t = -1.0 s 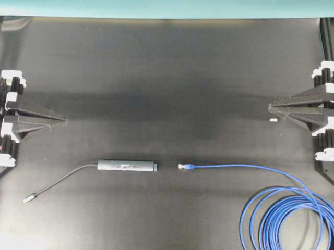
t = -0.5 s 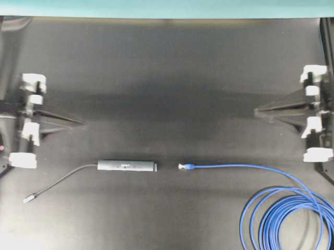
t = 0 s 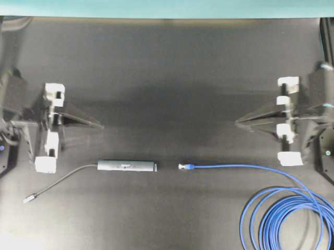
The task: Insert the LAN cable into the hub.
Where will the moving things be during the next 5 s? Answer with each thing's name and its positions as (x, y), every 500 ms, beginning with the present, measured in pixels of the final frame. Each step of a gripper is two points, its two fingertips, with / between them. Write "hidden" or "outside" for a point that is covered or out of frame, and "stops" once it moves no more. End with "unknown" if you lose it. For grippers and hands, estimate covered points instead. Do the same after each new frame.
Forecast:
grey USB hub: (126, 166) (126, 166) (126, 166) (126, 166) (124, 160) (124, 162) (126, 165) (127, 166) (128, 165) (130, 164) (134, 162)
blue LAN cable plug: (186, 167) (186, 167) (186, 167) (186, 167) (186, 167) (186, 167) (186, 167) (186, 167) (187, 167) (186, 166) (180, 162)
robot's left gripper: (108, 121)/(106, 138) (112, 138)/(107, 166) (135, 147)/(133, 173) (140, 147)/(139, 172) (141, 156)/(140, 171) (145, 159)/(144, 171) (148, 157)/(147, 169) (150, 157)/(149, 169) (151, 157)/(150, 169) (153, 157)/(153, 169) (159, 155)/(158, 168)
robot's right gripper: (236, 124)/(236, 119) (228, 144)/(229, 110) (221, 148)/(223, 115) (222, 149)/(224, 115) (223, 150)/(224, 116) (220, 162)/(220, 130) (199, 174)/(199, 144) (194, 183)/(193, 154) (190, 174)/(190, 162) (191, 170)/(191, 162) (181, 165)/(181, 156)

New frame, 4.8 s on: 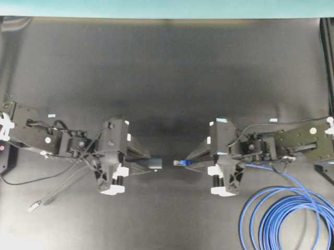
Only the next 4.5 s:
grey USB hub: (133, 164) (137, 160) (138, 159) (139, 159) (137, 160) (135, 161) (135, 161) (139, 159) (139, 158) (136, 159)
blue LAN cable plug: (182, 163) (177, 160) (176, 159) (175, 160) (170, 162) (167, 162) (165, 162) (170, 160) (171, 160) (168, 161)
robot's left gripper: (156, 156)/(155, 168) (163, 152)/(162, 164) (163, 152)/(163, 164) (166, 152)/(165, 165) (166, 153)/(165, 165) (165, 154)/(164, 166) (165, 154)/(164, 166) (166, 153)/(165, 166) (165, 153)/(164, 165) (163, 153)/(162, 167)
robot's right gripper: (185, 166)/(185, 157) (178, 164)/(178, 155) (177, 163)/(177, 154) (176, 163)/(176, 154) (170, 163)/(170, 155) (165, 164)/(165, 155) (165, 164)/(165, 156) (167, 167)/(166, 153) (164, 174)/(165, 141) (165, 174)/(165, 141)

